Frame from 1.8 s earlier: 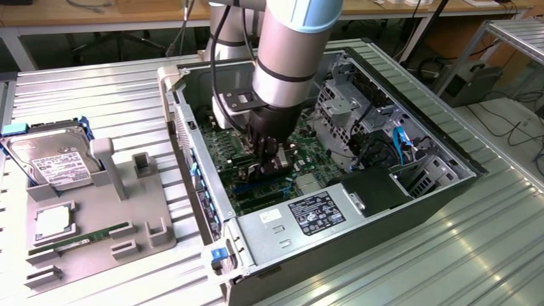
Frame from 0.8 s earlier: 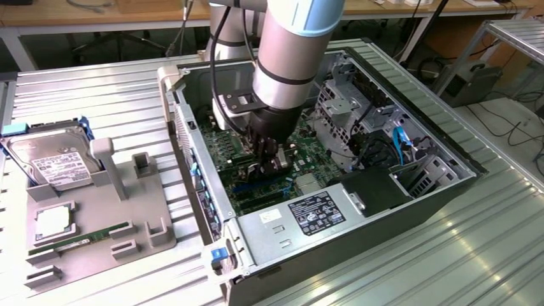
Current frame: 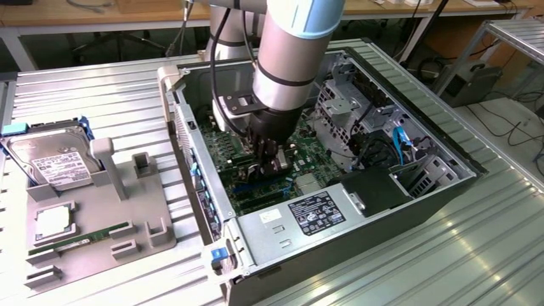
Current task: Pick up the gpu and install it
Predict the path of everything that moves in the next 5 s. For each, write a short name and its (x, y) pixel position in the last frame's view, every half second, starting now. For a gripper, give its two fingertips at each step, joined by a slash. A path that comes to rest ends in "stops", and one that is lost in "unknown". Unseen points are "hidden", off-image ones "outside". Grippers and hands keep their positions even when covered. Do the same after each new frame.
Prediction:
gripper: (257, 168)/(261, 175) (257, 168)/(261, 175) (257, 165)/(262, 176) (258, 159)/(263, 170) (258, 156)/(263, 166) (260, 161)/(260, 161) (258, 164)/(258, 164) stops

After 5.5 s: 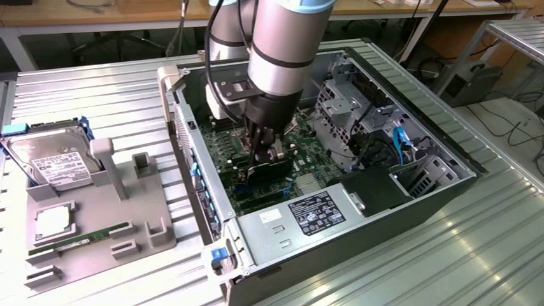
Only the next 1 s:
gripper: (256, 163)/(256, 163) (258, 154)/(258, 154) (258, 151)/(258, 151)

